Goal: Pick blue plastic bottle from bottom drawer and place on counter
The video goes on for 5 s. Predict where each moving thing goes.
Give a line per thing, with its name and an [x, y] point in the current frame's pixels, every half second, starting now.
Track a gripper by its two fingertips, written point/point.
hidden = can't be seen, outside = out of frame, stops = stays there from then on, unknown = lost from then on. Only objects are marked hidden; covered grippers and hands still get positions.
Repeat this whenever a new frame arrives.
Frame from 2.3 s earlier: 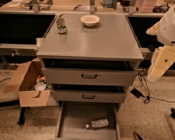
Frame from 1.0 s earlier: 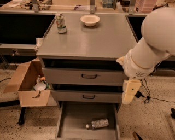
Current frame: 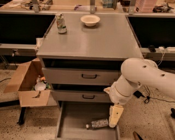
robot gripper: [104, 90]/[112, 127] [102, 93]/[109, 128] [99, 101]/[106, 133] [98, 108]/[104, 138] [98, 112]/[102, 139] [97, 116]/[101, 139] [98, 117]/[101, 139] [98, 115]/[102, 138] [98, 113]/[103, 135] [98, 112]/[102, 134] [96, 115]/[100, 134]

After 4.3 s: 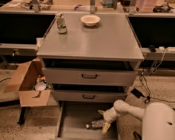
clear plastic bottle with blue label: [98, 124] [98, 124] [98, 124] [97, 125] [98, 123] [99, 122] [98, 122] [98, 123] [98, 122] [98, 120] [98, 115]
robot gripper: [98, 111]/[103, 134] [97, 114]/[101, 134] [96, 118]/[98, 134] [96, 120]/[97, 129] [96, 118]/[97, 127] [96, 117]/[98, 128] [95, 117]/[98, 128] [94, 117]/[98, 129] [94, 117]/[98, 129] [93, 114]/[98, 127] [93, 109]/[98, 122]

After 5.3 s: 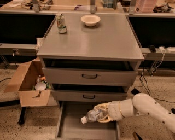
clear plastic bottle with blue label: [98, 114] [103, 107] [108, 97] [114, 86] [119, 75] [118, 60] [117, 45] [114, 40] [113, 38] [112, 37] [112, 37]
robot gripper: [94, 108]/[98, 121] [98, 100]/[102, 114] [104, 90]/[107, 105] [110, 79]/[112, 94] [116, 68]/[117, 83] [115, 52]/[117, 67] [115, 37]/[117, 51] [112, 32]/[114, 46] [111, 31]/[112, 44] [110, 29]/[110, 42] [110, 30]/[110, 42]

